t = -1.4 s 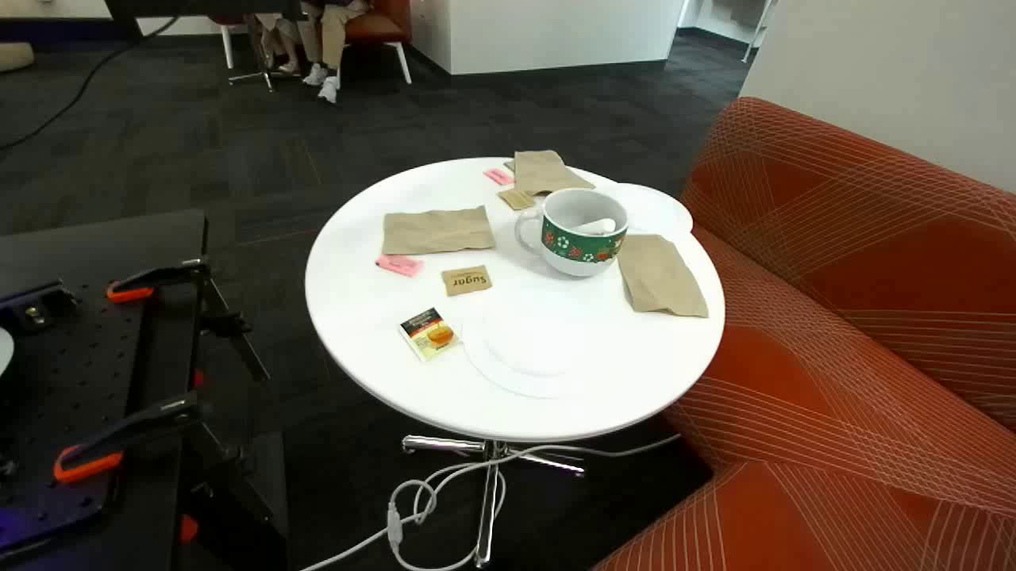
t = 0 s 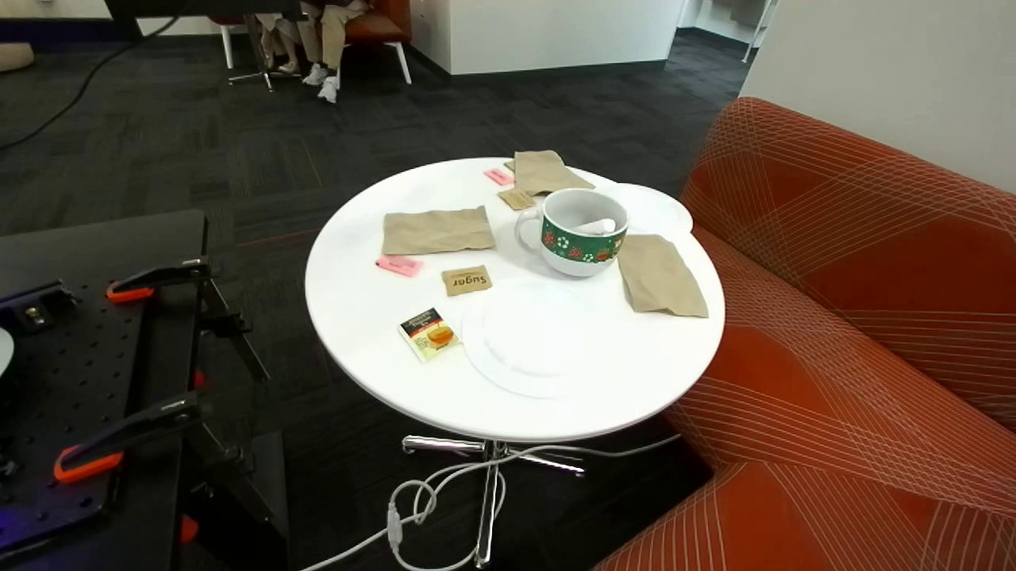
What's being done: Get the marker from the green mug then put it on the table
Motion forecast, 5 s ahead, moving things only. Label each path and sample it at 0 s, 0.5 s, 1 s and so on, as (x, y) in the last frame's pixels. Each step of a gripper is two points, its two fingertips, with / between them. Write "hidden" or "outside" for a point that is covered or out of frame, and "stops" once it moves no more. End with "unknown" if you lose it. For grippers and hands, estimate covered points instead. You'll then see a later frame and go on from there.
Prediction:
gripper: outside outside (490, 74)/(538, 54) (481, 145)/(536, 132) (524, 158)/(581, 142) (551, 172)/(607, 155) (557, 192)/(611, 177) (569, 206)/(601, 196) (567, 214)/(602, 204) (572, 222)/(608, 213) (574, 232)/(611, 224)

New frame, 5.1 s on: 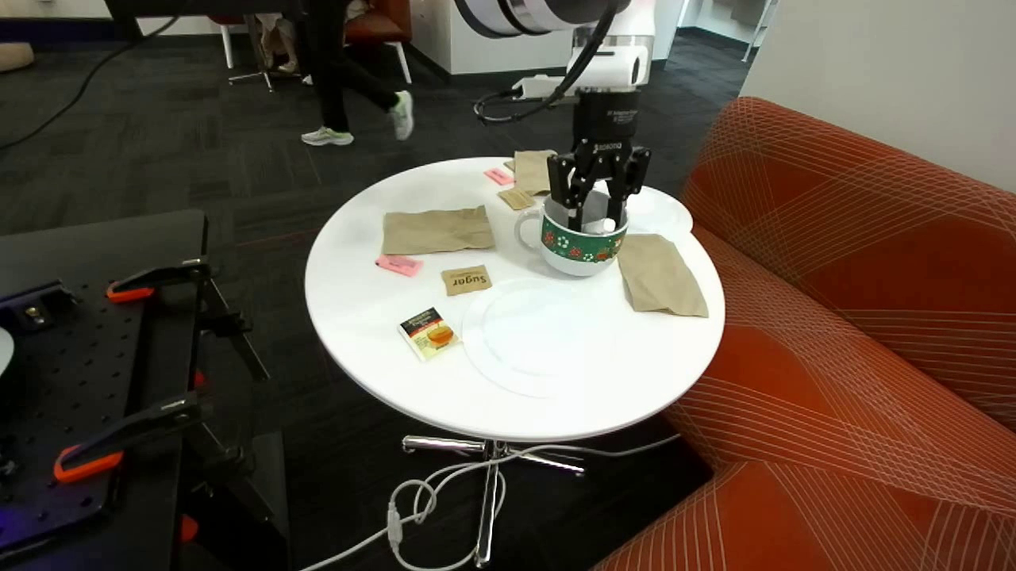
white marker with black cap: (587, 232) (591, 231) (600, 203) (593, 114) (546, 71) (487, 80) (458, 123) (448, 166) (448, 186) stops
gripper: (575, 233)/(610, 226) (589, 236)/(601, 234) (600, 207)/(611, 205) (597, 123)/(609, 120) (542, 74)/(554, 71) (483, 85)/(494, 83) (453, 127)/(463, 124) (449, 181)/(457, 177) (450, 185)/(461, 179) (440, 168)/(472, 151) (421, 143)/(459, 122)

